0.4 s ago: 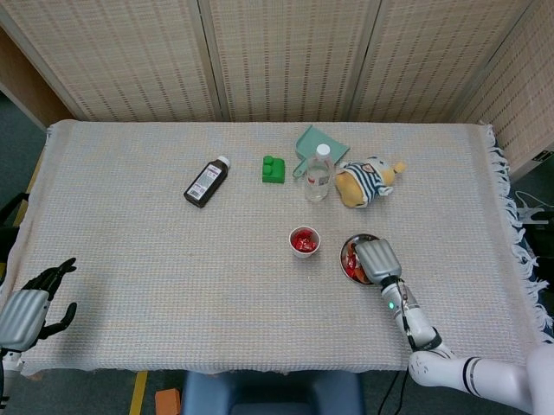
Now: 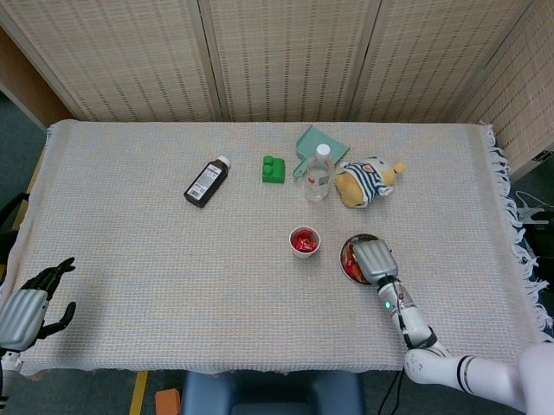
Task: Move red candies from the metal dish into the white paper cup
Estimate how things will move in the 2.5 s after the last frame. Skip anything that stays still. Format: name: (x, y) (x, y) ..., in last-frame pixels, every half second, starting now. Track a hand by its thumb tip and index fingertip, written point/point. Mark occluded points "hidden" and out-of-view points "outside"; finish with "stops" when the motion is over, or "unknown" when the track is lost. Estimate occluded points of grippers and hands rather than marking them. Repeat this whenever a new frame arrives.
red wrapped candy: (351, 256) (352, 255) (351, 254) (333, 246) (310, 237) (306, 239)
right robot hand: (354, 265)/(350, 249) (352, 264)/(351, 252) (350, 260)/(351, 251) (335, 249)/(336, 241) (314, 241)/(313, 226) (315, 243)/(307, 210)

